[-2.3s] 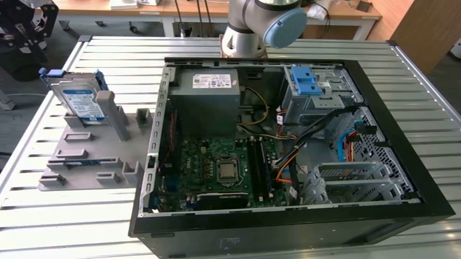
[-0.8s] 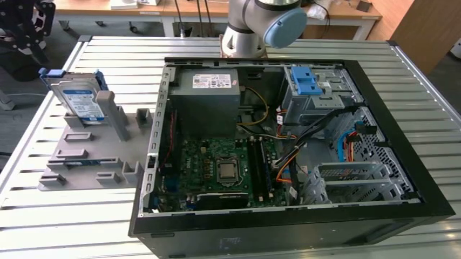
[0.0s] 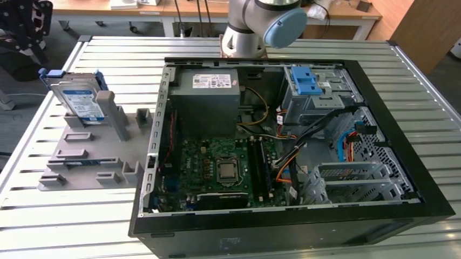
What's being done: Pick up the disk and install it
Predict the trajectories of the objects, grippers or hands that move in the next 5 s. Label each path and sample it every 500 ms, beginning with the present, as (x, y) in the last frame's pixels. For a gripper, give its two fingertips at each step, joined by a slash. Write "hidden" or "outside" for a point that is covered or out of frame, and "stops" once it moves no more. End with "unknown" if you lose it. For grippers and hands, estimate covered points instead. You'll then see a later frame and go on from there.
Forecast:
gripper: (42, 63)/(42, 63) (42, 63)/(42, 63) (44, 63)/(44, 63) (45, 63)/(45, 63) (46, 64)/(46, 65) (48, 64)/(47, 65) (51, 60)/(44, 69) (54, 58)/(42, 72) (55, 58)/(43, 76) (57, 60)/(44, 79) (58, 63)/(46, 81)

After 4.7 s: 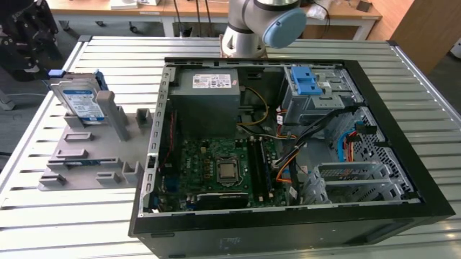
gripper: (57, 61)/(45, 79) (59, 63)/(46, 81) (60, 63)/(48, 81) (60, 65)/(49, 83) (62, 68)/(51, 86) (64, 71)/(53, 89) (65, 75)/(56, 91) (66, 77)/(57, 92) (67, 79)/(58, 94) stops

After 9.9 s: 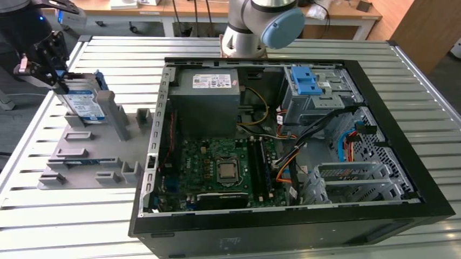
hard disk in blue caddy: (80, 96) (80, 96) (80, 96) (80, 96) (79, 94) (79, 94) (79, 94) (79, 94) (78, 92) (77, 90) (77, 88)
gripper: (68, 85)/(63, 93) (68, 84)/(62, 94) (68, 84)/(62, 94) (67, 84)/(63, 93) (67, 83)/(62, 92) (66, 82)/(61, 91) (66, 82)/(61, 91) (66, 82)/(61, 90) (65, 80)/(60, 89) (63, 77)/(58, 86) (62, 75)/(56, 84)

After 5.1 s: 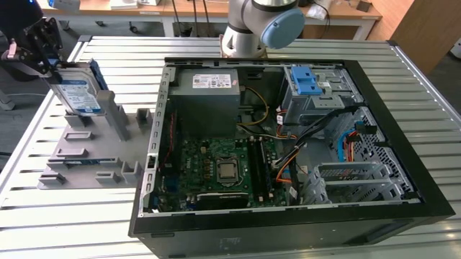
hard disk in blue caddy: (76, 87) (75, 85) (74, 82) (73, 80) (72, 78) (71, 76) (70, 75) (69, 72) (68, 70) stops
gripper: (61, 74)/(56, 83) (60, 72)/(54, 81) (58, 69)/(53, 78) (57, 67)/(51, 76) (55, 64)/(49, 73) (54, 62)/(48, 71) (52, 60)/(46, 69) (51, 58)/(45, 66) (50, 56)/(44, 64) stops

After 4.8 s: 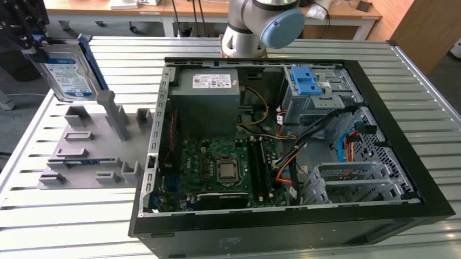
hard disk in blue caddy: (67, 68) (66, 67) (66, 66) (66, 65) (65, 63) (64, 62) (64, 61) (63, 60) (63, 58) (62, 56) (61, 54)
gripper: (48, 53)/(42, 62) (48, 52)/(41, 60) (47, 50)/(40, 59) (46, 49)/(40, 58) (45, 48)/(39, 56) (44, 46)/(37, 54) (43, 44)/(36, 53) (42, 43)/(36, 51) (41, 41)/(34, 49) (40, 39)/(33, 47) (38, 36)/(31, 44)

